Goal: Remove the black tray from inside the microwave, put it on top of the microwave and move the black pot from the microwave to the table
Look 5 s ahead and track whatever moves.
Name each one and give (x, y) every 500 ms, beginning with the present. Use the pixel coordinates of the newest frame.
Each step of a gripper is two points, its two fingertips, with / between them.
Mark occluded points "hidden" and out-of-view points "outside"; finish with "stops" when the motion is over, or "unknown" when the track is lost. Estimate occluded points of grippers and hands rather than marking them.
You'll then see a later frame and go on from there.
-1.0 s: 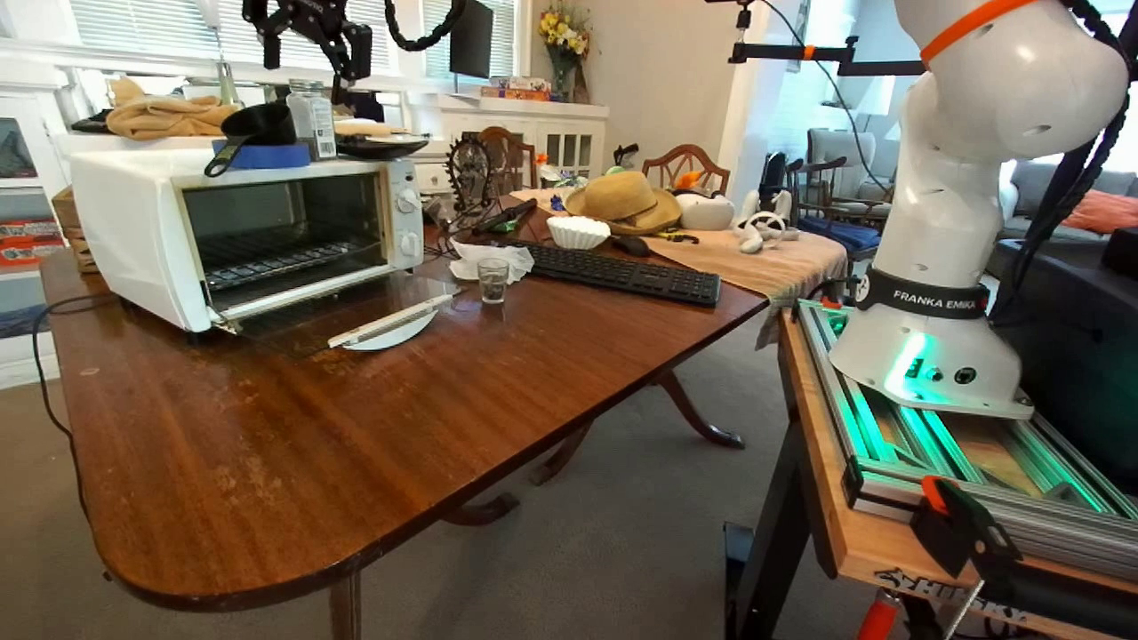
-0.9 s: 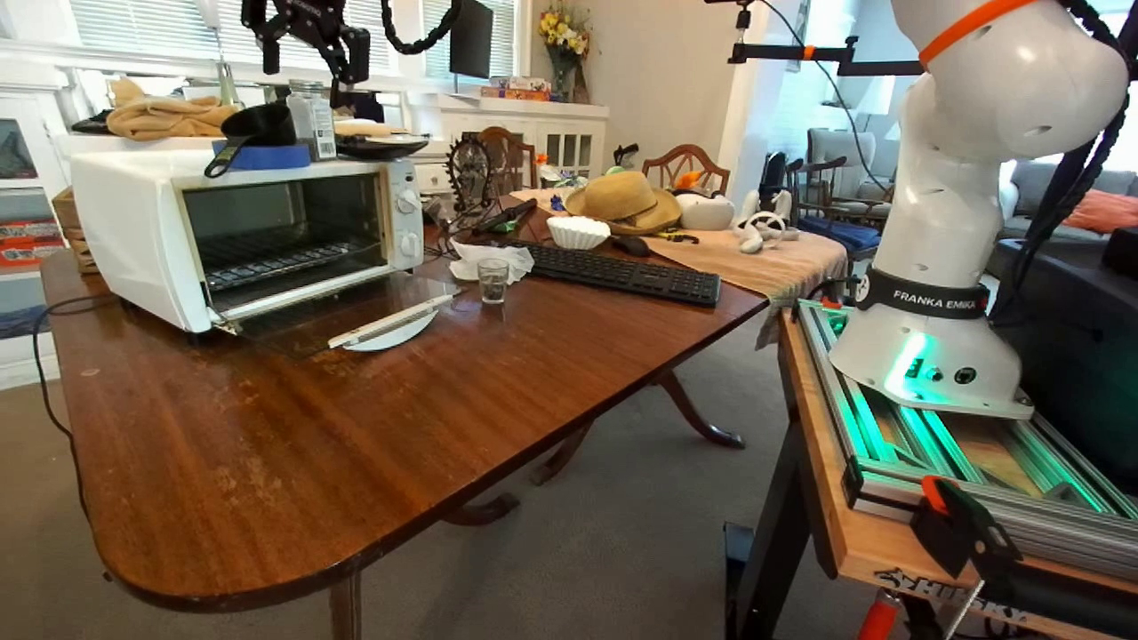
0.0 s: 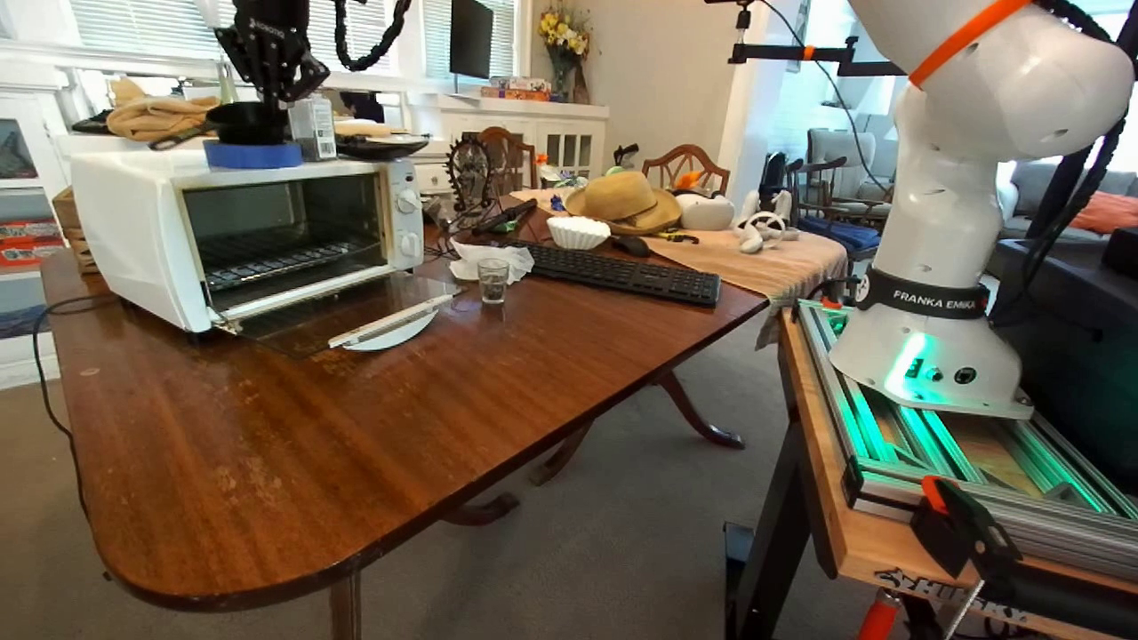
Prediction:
small black pot: (236, 124) (226, 105) (206, 62) (254, 55) (302, 48) (349, 42) (387, 60) (430, 112) (482, 176) (514, 217) (535, 243)
gripper: (275, 122)/(280, 124) (268, 108)/(270, 109) (246, 68)/(248, 69) (245, 22)/(246, 24) (318, 59)/(318, 60) (360, 47)/(360, 48) (398, 64)/(398, 65) (437, 106)/(437, 106) (494, 182)/(493, 182) (520, 220)/(520, 220) (539, 244)/(539, 245)

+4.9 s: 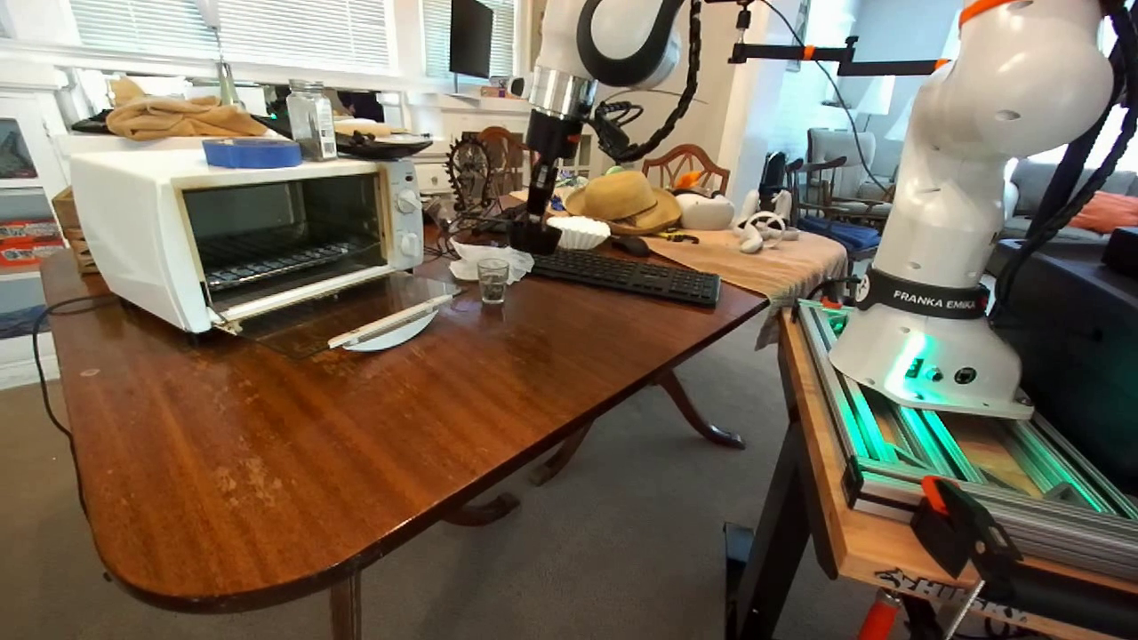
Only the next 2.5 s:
small black pot: (528, 236) (555, 261) (564, 268) (550, 270) (530, 272) (526, 276)
crumpled white paper: (493, 261) (493, 261) (493, 261) (484, 262) (466, 263) (462, 263)
gripper: (532, 236)/(532, 236) (559, 261)/(559, 261) (574, 271)/(573, 271) (547, 272)/(546, 272) (522, 271)/(518, 275) (526, 255)/(510, 271)

